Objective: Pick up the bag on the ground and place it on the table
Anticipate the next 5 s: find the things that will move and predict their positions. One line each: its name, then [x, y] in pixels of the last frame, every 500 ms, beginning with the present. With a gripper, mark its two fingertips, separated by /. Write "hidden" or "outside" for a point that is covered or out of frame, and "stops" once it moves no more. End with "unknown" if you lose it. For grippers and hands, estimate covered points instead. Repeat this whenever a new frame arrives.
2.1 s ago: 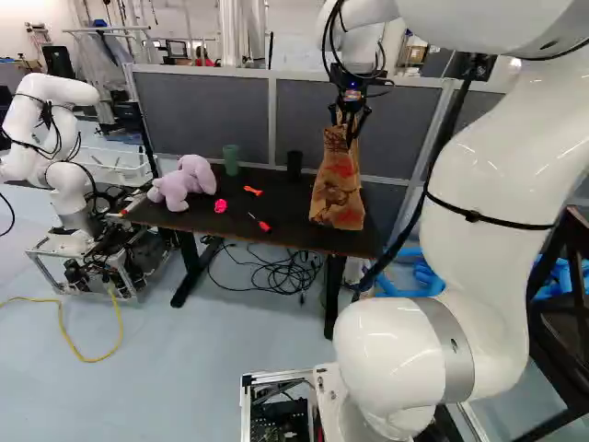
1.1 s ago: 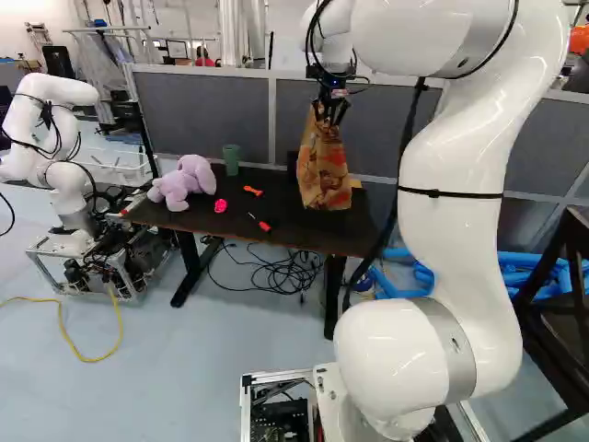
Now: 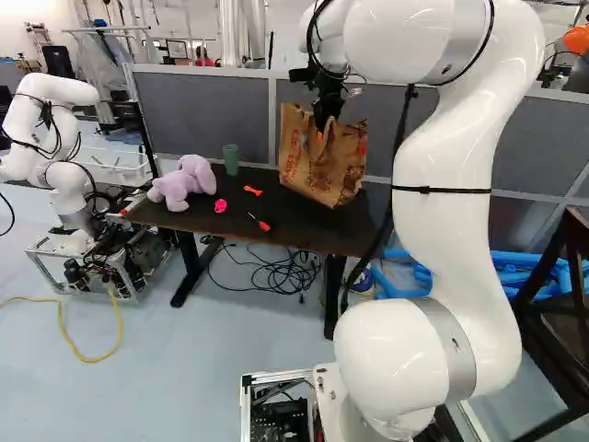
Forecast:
brown paper bag: [321, 156] [321, 163] [319, 172] [317, 181] [315, 188] stops
robot's right gripper: [323, 146]/[324, 145] [322, 152]/[323, 152] [319, 162]/[320, 161] [318, 170]/[319, 170] [317, 179]/[318, 178] [313, 180]/[321, 178] [303, 177]/[331, 171] [304, 171]/[332, 165] [306, 165]/[335, 159] [309, 158]/[339, 152] [311, 149]/[342, 143]

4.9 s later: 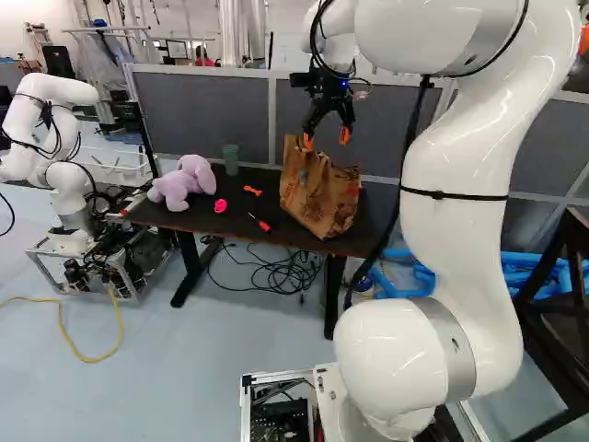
brown paper bag: [318, 190] [318, 190] [318, 190] [316, 187] [302, 179] [297, 173] [294, 167] stops

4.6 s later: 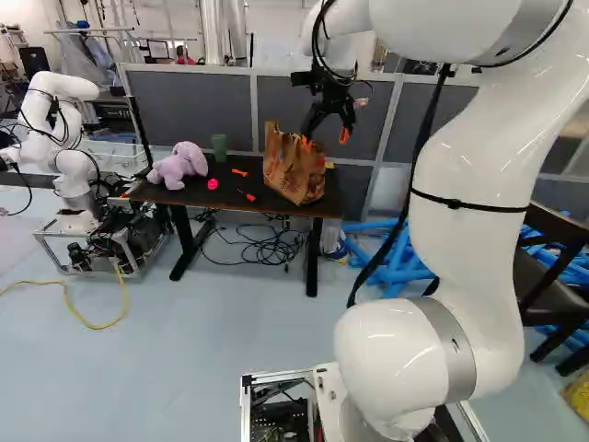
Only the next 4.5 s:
robot's right gripper: [309, 152]/[341, 144] [306, 158]/[339, 150] [304, 166]/[337, 157] [302, 174]/[336, 166] [301, 181]/[336, 175] [302, 187]/[338, 182] [303, 192]/[341, 189] [304, 196]/[343, 194] stops

